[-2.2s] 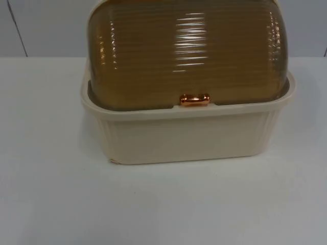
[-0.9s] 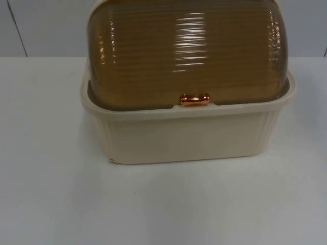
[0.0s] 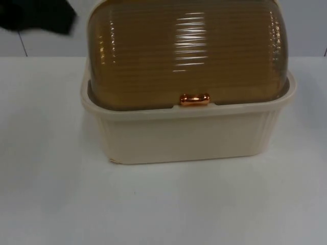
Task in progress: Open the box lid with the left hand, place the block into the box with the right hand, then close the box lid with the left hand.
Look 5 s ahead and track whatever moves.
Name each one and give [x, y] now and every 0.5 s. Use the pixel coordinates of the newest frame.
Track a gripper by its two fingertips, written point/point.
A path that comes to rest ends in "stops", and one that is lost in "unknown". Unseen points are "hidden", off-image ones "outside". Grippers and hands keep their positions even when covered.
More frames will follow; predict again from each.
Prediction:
translucent brown box lid: [188, 52] [188, 52] [188, 52] [188, 52] [188, 52] [188, 52] [188, 52] [188, 52] [188, 52] [188, 50] [188, 45]
robot's left gripper: outside/[52, 18] [157, 59]/[172, 128] [210, 89]/[206, 157] [208, 64]/[208, 127] [204, 98]/[206, 111] [194, 107]/[194, 107] [207, 119]/[207, 120] [201, 120]/[201, 120] [193, 115]/[193, 115] [192, 114]/[192, 114] [187, 105]/[187, 105]

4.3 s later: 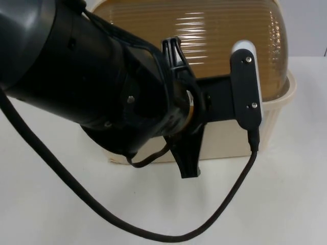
translucent brown box lid: [188, 52] [188, 47] [188, 43] [188, 37] [187, 30] [186, 22] [185, 17] stops
robot's left gripper: [193, 116]/[193, 116] [191, 112]/[191, 112] [187, 103]/[187, 103] [189, 85]/[189, 85] [171, 27]/[171, 27] [181, 32]/[181, 32] outside outside outside outside outside

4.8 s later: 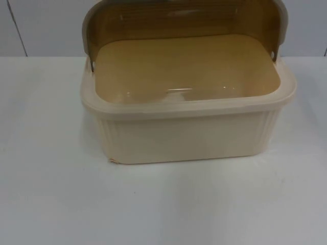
robot's right gripper: outside outside outside outside outside outside outside outside outside outside [257, 31]/[283, 25]

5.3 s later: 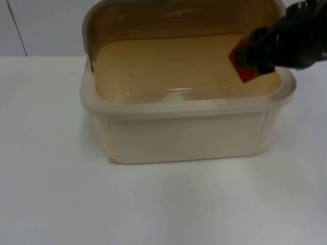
red block: [251, 58] [238, 58] [230, 65] [230, 82] [230, 92] stops
robot's right gripper: [241, 62]/[265, 55] [216, 66]/[240, 58] [219, 67]/[243, 61] [202, 71]/[246, 61] [208, 50]/[255, 38] [275, 55]/[324, 37] outside outside outside outside outside

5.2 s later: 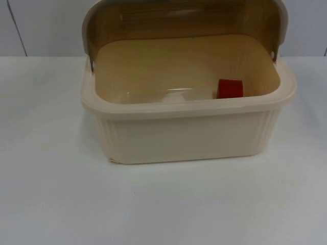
translucent brown box lid: [185, 17] [185, 17] [185, 17] [185, 17] [185, 17] [185, 15] [188, 32] [188, 40] [188, 47] [188, 52] [188, 52]
robot's left gripper: outside outside outside outside outside outside [189, 51]/[189, 51] [181, 108]/[181, 108] [193, 96]/[193, 96] outside outside

